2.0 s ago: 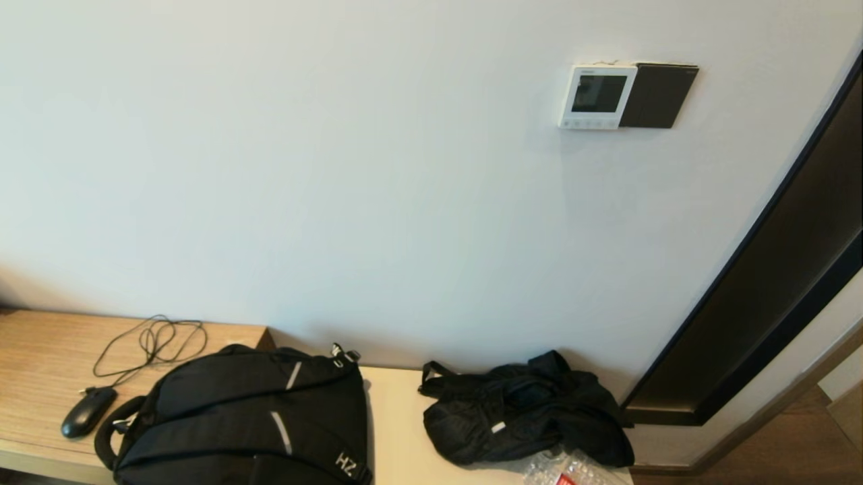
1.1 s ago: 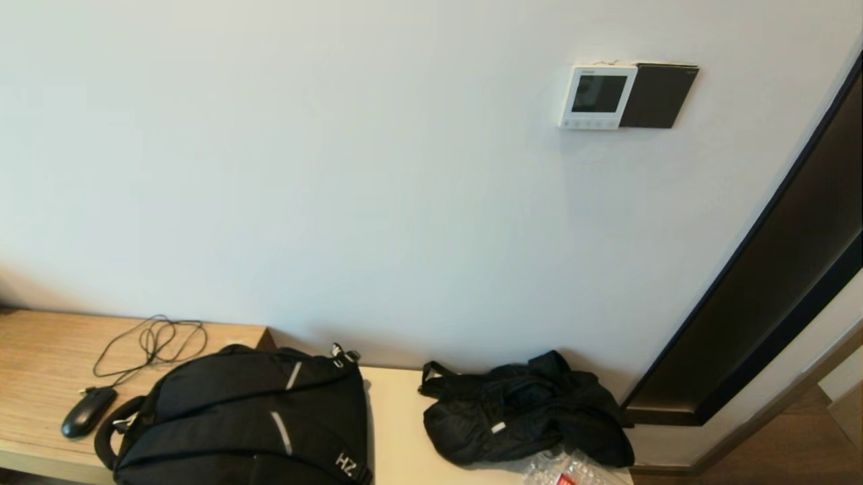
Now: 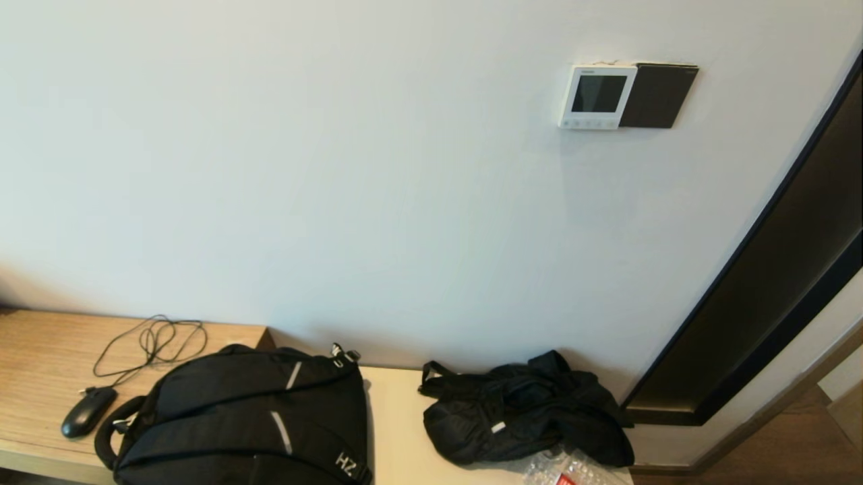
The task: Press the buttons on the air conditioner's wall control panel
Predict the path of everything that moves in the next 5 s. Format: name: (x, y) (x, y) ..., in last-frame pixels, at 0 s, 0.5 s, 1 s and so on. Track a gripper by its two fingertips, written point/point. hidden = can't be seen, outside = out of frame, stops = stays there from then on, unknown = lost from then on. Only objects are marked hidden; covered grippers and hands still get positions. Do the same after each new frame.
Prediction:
robot's right gripper: outside (822, 129)/(825, 129) (703, 100)/(706, 100) (668, 103)/(670, 103) (639, 122)/(642, 122) (610, 126)/(613, 126) (610, 122)/(612, 122) (605, 120)/(607, 120) (603, 120)/(605, 120) (603, 116)/(605, 116) (595, 120)/(597, 120)

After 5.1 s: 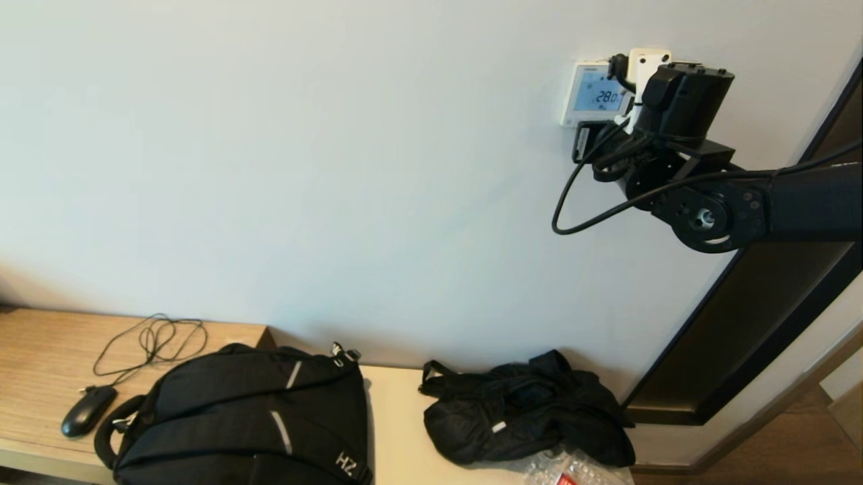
robot's right gripper: (594, 120)/(597, 120) (594, 121)/(597, 121) (591, 120)/(593, 120) (587, 121)/(589, 121) (589, 119)/(592, 118) (590, 121)/(592, 120) (587, 121)/(590, 121) (616, 107)/(618, 107) (717, 133)/(720, 133) outside outside

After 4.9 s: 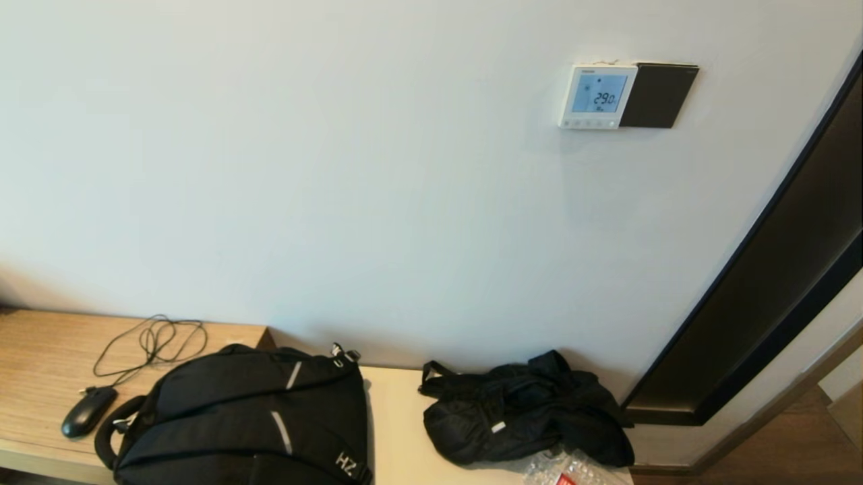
robot's right gripper: outside outside (858, 448)/(861, 447) outside outside outside stops

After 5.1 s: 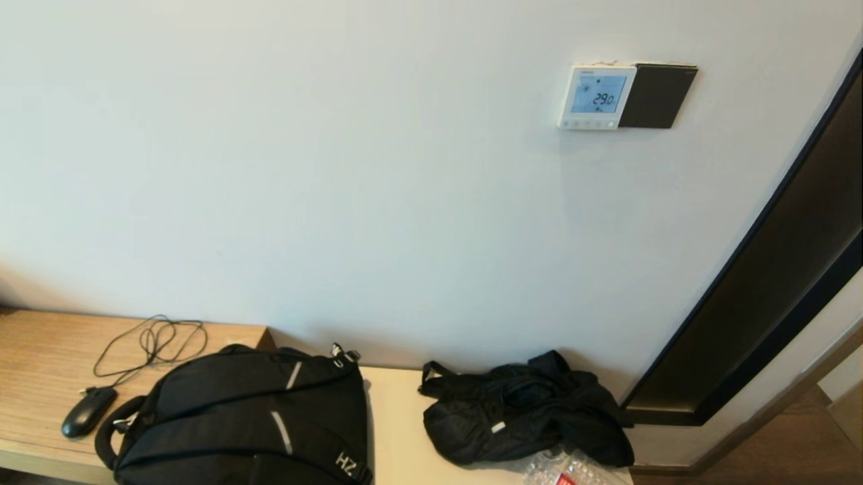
robot's right gripper: outside outside outside outside outside (836, 117)/(839, 117) (745, 101)/(747, 101) (661, 101)/(663, 101) (614, 115)/(616, 115) (599, 127)/(601, 127) (601, 122)/(603, 122)

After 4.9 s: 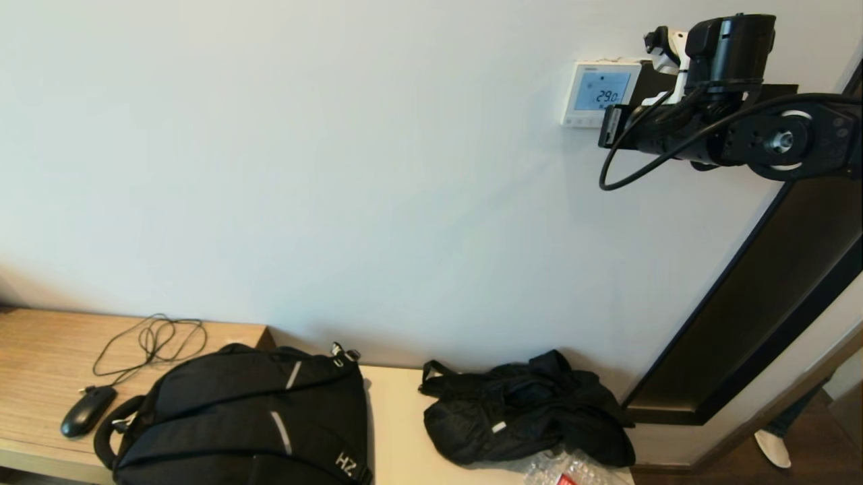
robot's right gripper: (601, 123)/(603, 123) (603, 121)/(605, 121) (606, 121)/(608, 121) (603, 123)/(605, 123) (606, 126)/(608, 126) (630, 118)/(632, 118) (719, 147)/(722, 147) (793, 301)/(795, 301) (817, 445)/(820, 444) outside outside

